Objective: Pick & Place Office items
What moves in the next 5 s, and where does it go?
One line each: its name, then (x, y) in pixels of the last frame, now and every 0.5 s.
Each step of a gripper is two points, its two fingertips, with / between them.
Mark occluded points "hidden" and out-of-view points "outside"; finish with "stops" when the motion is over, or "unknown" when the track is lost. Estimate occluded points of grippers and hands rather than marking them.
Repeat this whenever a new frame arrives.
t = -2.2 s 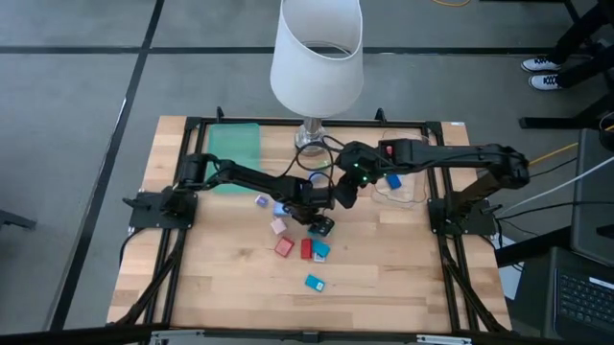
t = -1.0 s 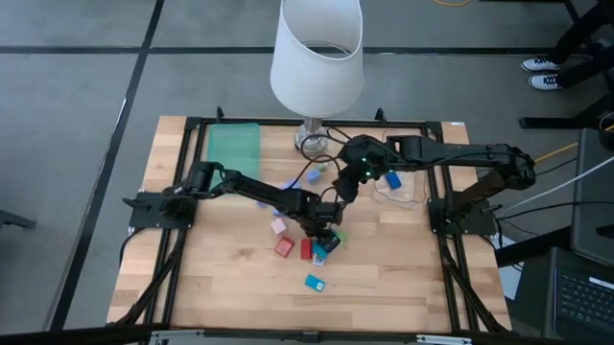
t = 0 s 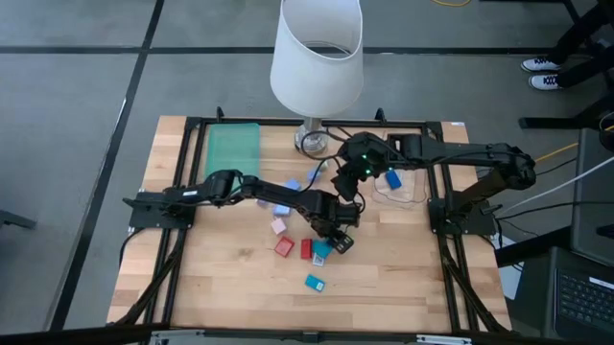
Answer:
teal rectangular eraser: hidden hidden (340, 254) (345, 247) (355, 231) (365, 211) (376, 191) (372, 213) (369, 236) (367, 260) (375, 247)
green and white small stamp: hidden hidden (369, 260) (374, 285) (377, 301) (378, 307) (379, 313) stops
robot's left gripper: (326, 236)/(334, 244) (325, 240)/(333, 247) (333, 250)/(335, 252) (344, 244)/(344, 244) (362, 228)/(362, 228) (377, 191)/(377, 191) (373, 187)/(373, 187) (369, 209)/(369, 209) (369, 239)/(369, 239) (367, 258)/(367, 258) (370, 250)/(370, 250)
robot's right gripper: (332, 181)/(338, 172) (328, 176)/(334, 167) (328, 177)/(333, 168) (326, 176)/(331, 167) (319, 150)/(322, 141) (318, 139)/(319, 130) (318, 135)/(320, 126) (325, 158)/(326, 151) (333, 171)/(335, 164) (340, 143)/(345, 134) (340, 87)/(344, 78)

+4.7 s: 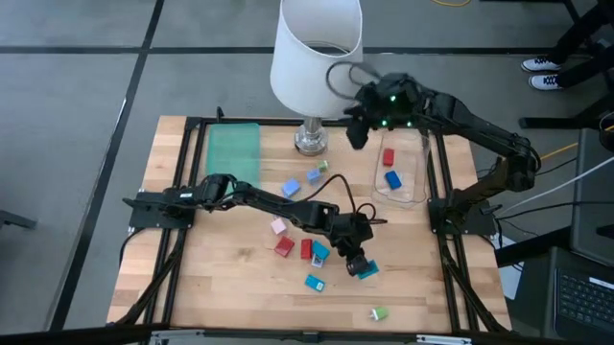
teal rectangular eraser: (366, 269) (381, 233) (398, 211) (396, 187) (391, 179) (386, 188) (384, 189) (384, 190) (384, 190) hidden hidden
robot's left gripper: (367, 263)/(367, 263) (380, 231)/(380, 231) (397, 206)/(397, 206) (393, 176)/(393, 176) (393, 172)/(393, 172) (393, 165)/(397, 170) (401, 229)/(402, 236) (379, 271)/(379, 279) (358, 274)/(355, 282) (312, 253)/(307, 263) (257, 234)/(251, 246)
robot's right gripper: (339, 120)/(345, 112) (359, 70)/(360, 59) (381, 63)/(380, 51) (376, 71)/(374, 60) (376, 75)/(373, 63) (376, 78)/(373, 66) (386, 118)/(376, 105) (370, 168)/(359, 156) (379, 216)/(362, 201) (375, 224)/(360, 207) (307, 253)/(300, 240)

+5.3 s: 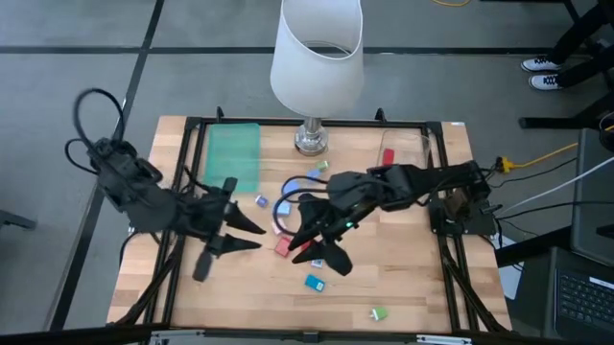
robot's left gripper: (264, 233)/(261, 245) (272, 223)/(271, 235) (272, 222)/(272, 233) (270, 226)/(269, 236) (270, 236)/(270, 246) (245, 255)/(248, 263) (258, 293)/(259, 297) (266, 280)/(267, 287) (273, 273)/(273, 282) stops
robot's right gripper: (294, 261)/(291, 249) (293, 255)/(291, 243) (290, 250)/(289, 239) (286, 236)/(287, 225) (313, 237)/(314, 225) (313, 268)/(312, 257) (299, 276)/(301, 270) (317, 254)/(326, 252) (318, 240)/(327, 233) (321, 256)/(332, 251) (317, 257)/(327, 258)

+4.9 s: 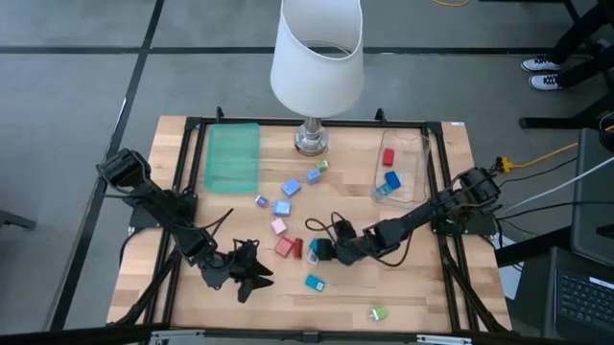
teal rectangular eraser: (318, 247) (339, 256) (339, 257) (333, 256) (325, 255) stops
robot's left gripper: (273, 275)/(274, 284) (272, 277)/(273, 285) (272, 277)/(273, 285) (271, 279)/(272, 287) (271, 279)/(272, 287) (271, 279)/(272, 287) (271, 280)/(272, 288) (273, 277)/(274, 284) (276, 268)/(278, 276) (281, 259)/(283, 267) (283, 256)/(286, 263)
robot's right gripper: (316, 254)/(325, 254) (330, 270)/(341, 271) (333, 268)/(344, 270) (334, 264)/(338, 265) (333, 267)/(333, 267) (324, 261)/(335, 259) (326, 252)/(334, 245) (332, 240)/(335, 229) (335, 222)/(340, 212) (337, 236)/(339, 226) (324, 240)/(325, 228)

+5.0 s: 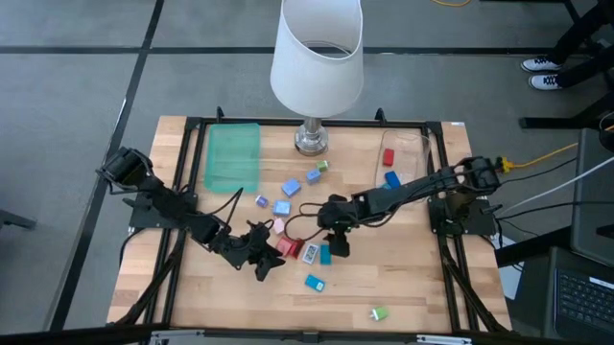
teal rectangular eraser: (325, 255) (325, 254) (325, 252) (324, 251) (320, 240) (334, 180) (363, 176) (396, 186) (409, 190) stops
robot's right gripper: (324, 240)/(325, 228) (324, 245)/(325, 234) (326, 249)/(327, 238) (324, 241)/(325, 236) (321, 233)/(321, 232) (322, 172)/(322, 171) (403, 161)/(404, 160) (408, 177)/(416, 173) (351, 184)/(356, 179) (316, 276)/(320, 268) (309, 299)/(313, 286)

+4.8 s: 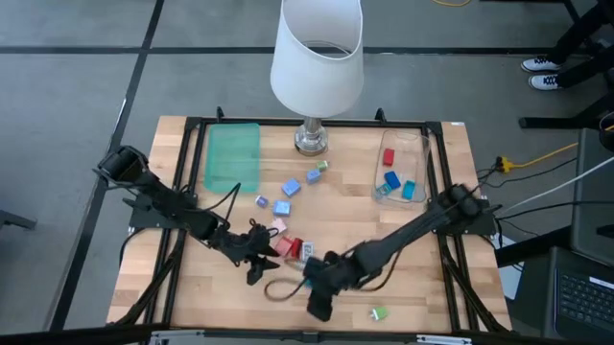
white and grey eraser: (307, 252) (307, 252) (307, 252) (307, 252) (307, 252) (307, 252) (307, 252) (307, 252) (309, 244) (311, 237) (312, 237)
robot's left gripper: (280, 257)/(280, 267) (273, 264)/(272, 273) (269, 271)/(269, 280) (268, 273)/(268, 281) (268, 273)/(268, 282) (267, 274)/(267, 282) (268, 274)/(267, 283) (269, 272)/(268, 281) (273, 267)/(273, 276) (277, 262)/(277, 272) (279, 261)/(278, 271)
robot's right gripper: (310, 299)/(314, 288) (310, 291)/(314, 278) (308, 282)/(312, 268) (314, 288)/(319, 273) (312, 302)/(318, 287) (315, 298)/(322, 285) (314, 294)/(320, 282) (314, 289)/(318, 282) (330, 271)/(334, 264) (347, 236)/(352, 229) (367, 180)/(373, 173)

